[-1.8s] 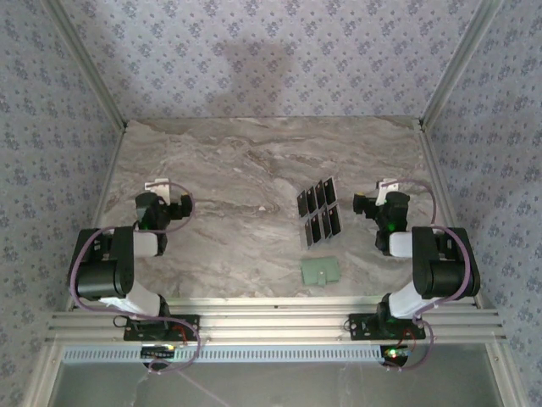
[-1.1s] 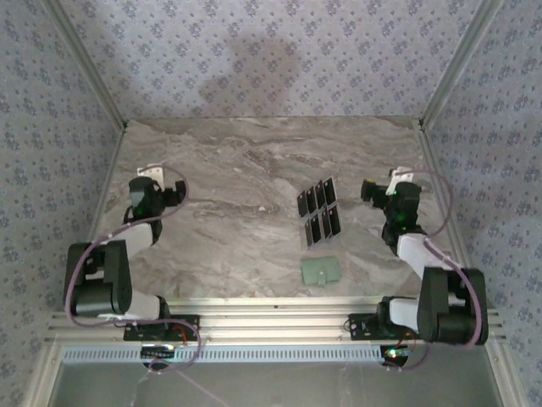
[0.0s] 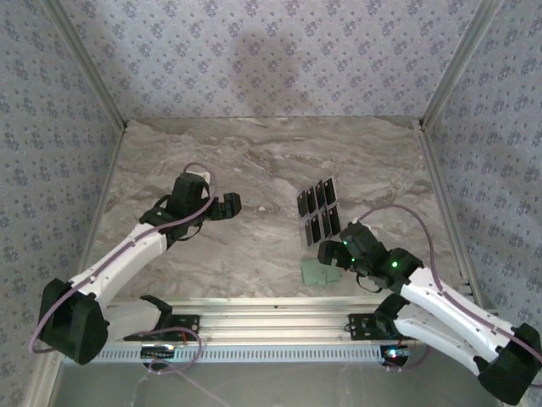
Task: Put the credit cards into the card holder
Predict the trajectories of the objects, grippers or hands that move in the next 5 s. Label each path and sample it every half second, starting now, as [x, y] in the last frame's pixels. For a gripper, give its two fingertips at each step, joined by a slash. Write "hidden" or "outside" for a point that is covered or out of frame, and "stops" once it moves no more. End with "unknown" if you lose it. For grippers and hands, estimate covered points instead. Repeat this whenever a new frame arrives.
green card holder wallet: [320, 271] [320, 271] [320, 271] [320, 271] [320, 271] [320, 271] [320, 271] [320, 271] [306, 271] [289, 270] [289, 270]
robot's left gripper: [208, 204]/[236, 200] [216, 212]/[243, 208] [239, 209]/[266, 207] [260, 207]/[288, 212] [266, 212]/[293, 218] [274, 211]/[301, 217] [254, 210]/[283, 214] [222, 212]/[252, 213] [213, 221]/[244, 220] [213, 224]/[243, 223] [213, 229]/[243, 228]
robot's right gripper: [324, 251]/[354, 257] [318, 235]/[347, 244] [317, 225]/[344, 236] [324, 224]/[350, 237] [325, 222]/[351, 235] [326, 223]/[352, 236] [330, 232]/[355, 243] [319, 261]/[345, 268] [290, 256]/[317, 261] [275, 248]/[302, 252] [272, 231]/[299, 236]

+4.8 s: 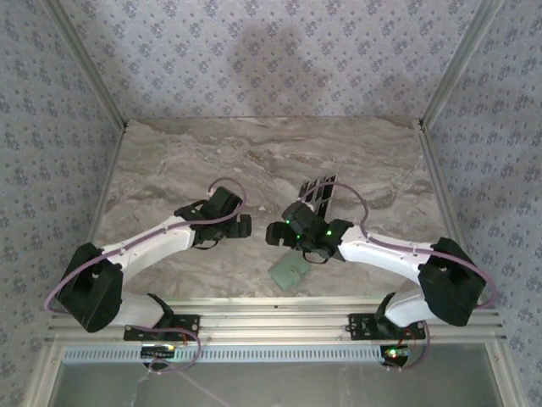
green card holder wallet: [289, 270] [289, 270] [289, 270] [289, 270] [289, 270] [289, 270] [278, 266] [268, 262] [262, 259] stops
robot's left gripper: [214, 227]/[244, 225] [214, 230]/[244, 228] [221, 233]/[251, 234] [250, 244]/[272, 250] [261, 255]/[279, 261] [257, 256]/[276, 263] [240, 255]/[260, 258] [240, 256]/[257, 257] [247, 259]/[259, 259] [246, 261]/[259, 261] [255, 261]/[255, 261]
robot's right gripper: [272, 235]/[299, 239] [277, 225]/[304, 231] [291, 227]/[319, 233] [311, 243]/[331, 253] [303, 264]/[318, 269] [301, 264]/[309, 267] [282, 250]/[282, 250] [276, 247]/[276, 247] stops

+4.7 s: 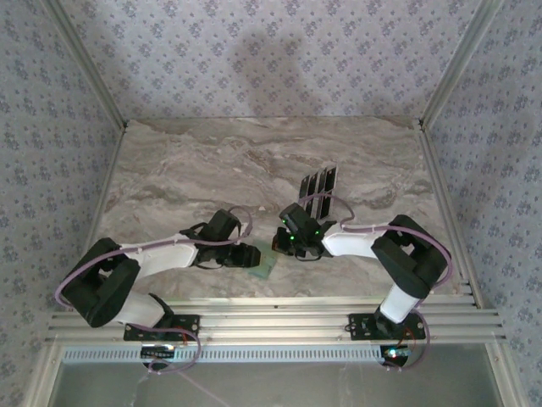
green card holder wallet: [263, 259] [263, 258] [258, 244] [254, 235] [251, 235] [250, 237] [249, 236] [247, 236] [246, 237] stops
robot's left gripper: [248, 261]/[259, 261] [255, 258]/[255, 258] [248, 240]/[248, 240] [246, 238]/[246, 238] [245, 239]/[245, 239] [243, 241]/[243, 241] [242, 240]/[242, 240] [242, 240]/[242, 240] [241, 241]/[241, 241] [241, 241]/[241, 241] [233, 245]/[240, 244]
robot's right gripper: [275, 246]/[275, 246] [269, 244]/[277, 246] [258, 229]/[274, 232] [254, 233]/[269, 235] [251, 233]/[266, 235] [257, 235]/[257, 235] [266, 236]/[276, 238] [248, 231]/[261, 232] [250, 234]/[253, 234] [264, 242]/[264, 242] [269, 242]/[269, 242]

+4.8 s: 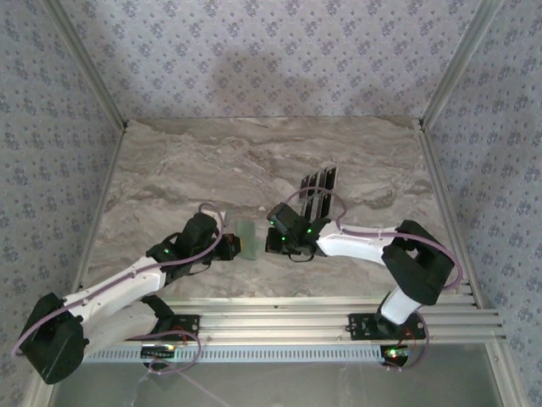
robot's left gripper: [240, 243]/[240, 243] [223, 245]/[240, 242] [222, 242]/[243, 239] [225, 239]/[247, 237] [228, 238]/[250, 236] [224, 236]/[246, 234] [214, 246]/[235, 242] [220, 238]/[241, 234] [225, 236]/[247, 233] [227, 236]/[249, 233] [223, 240]/[242, 237]
robot's right gripper: [270, 244]/[271, 245] [265, 241]/[266, 241] [258, 237]/[258, 237] [258, 236]/[258, 236] [257, 236]/[258, 236] [260, 235]/[260, 235] [270, 244]/[270, 244] [260, 234]/[260, 235] stops

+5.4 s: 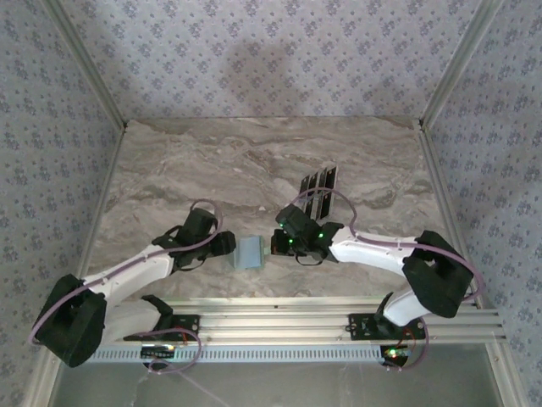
robot's left gripper: [216, 244]/[232, 241] [209, 254]/[220, 251] [211, 249]/[223, 247] [213, 249]/[225, 247] [212, 250]/[224, 248] [212, 250]/[224, 248] [212, 251]/[224, 248] [209, 253]/[223, 249] [189, 254]/[205, 247] [182, 257]/[197, 248] [188, 257]/[205, 250]
robot's right gripper: [274, 245]/[275, 245] [286, 248]/[287, 248] [282, 246]/[292, 248] [257, 242]/[272, 244] [254, 250]/[266, 251] [253, 251]/[266, 252] [245, 247]/[259, 250] [235, 243]/[248, 246] [221, 242]/[234, 244] [201, 236]/[216, 237] [230, 233]/[246, 234]

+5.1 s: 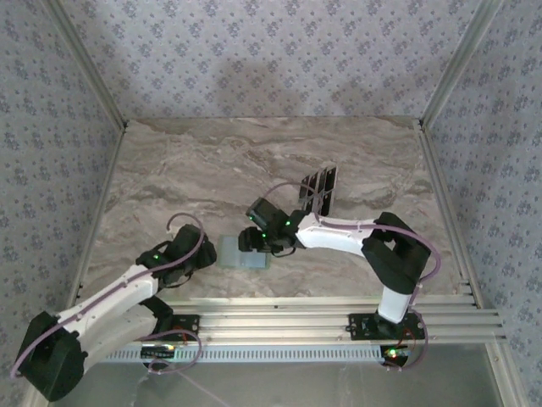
robot's left gripper: [192, 257]/[209, 251] [203, 252]/[221, 248] [205, 251]/[222, 246] [205, 255]/[223, 251] [213, 262]/[231, 260] [217, 261]/[235, 262] [224, 253]/[243, 255] [217, 252]/[237, 254] [223, 249]/[244, 253] [225, 251]/[245, 255] [228, 250]/[247, 253]
robot's right gripper: [243, 245]/[260, 245] [248, 248]/[264, 248] [244, 246]/[260, 248] [236, 244]/[252, 246] [233, 243]/[249, 246] stops

